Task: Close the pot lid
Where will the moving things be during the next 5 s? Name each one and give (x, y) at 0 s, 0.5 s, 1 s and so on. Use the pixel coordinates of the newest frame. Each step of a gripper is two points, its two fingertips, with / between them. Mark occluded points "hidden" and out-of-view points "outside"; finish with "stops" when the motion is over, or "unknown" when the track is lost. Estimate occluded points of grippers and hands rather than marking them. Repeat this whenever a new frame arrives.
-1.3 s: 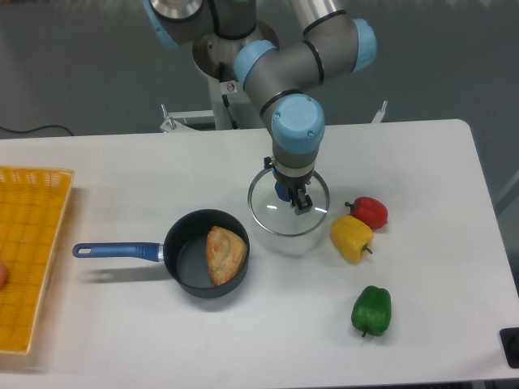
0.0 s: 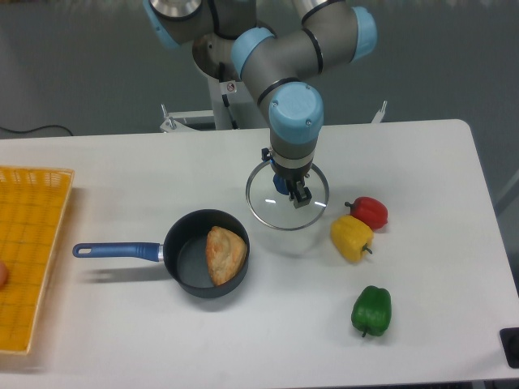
glass pot lid with blue knob: (287, 194) (277, 196) (261, 202) (245, 211) (229, 221) (217, 229) (210, 235) (205, 240) (203, 242) stops
gripper: (301, 200)/(290, 175) (291, 203)/(280, 178) (273, 210)/(261, 185) (258, 218)/(245, 193) (241, 229)/(228, 204) (231, 237)/(217, 212) (226, 242)/(212, 217) (219, 248)/(205, 224) (216, 250)/(202, 225) stops

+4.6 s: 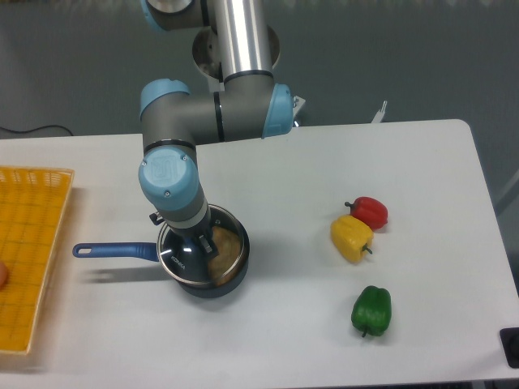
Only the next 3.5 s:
gripper: (216, 252)/(202, 227) (217, 252)/(202, 227) (219, 251)/(204, 227) (220, 253)/(205, 228) (220, 253)/(205, 229) (221, 255)/(204, 227) (222, 259)/(201, 223) (244, 245)/(223, 207)

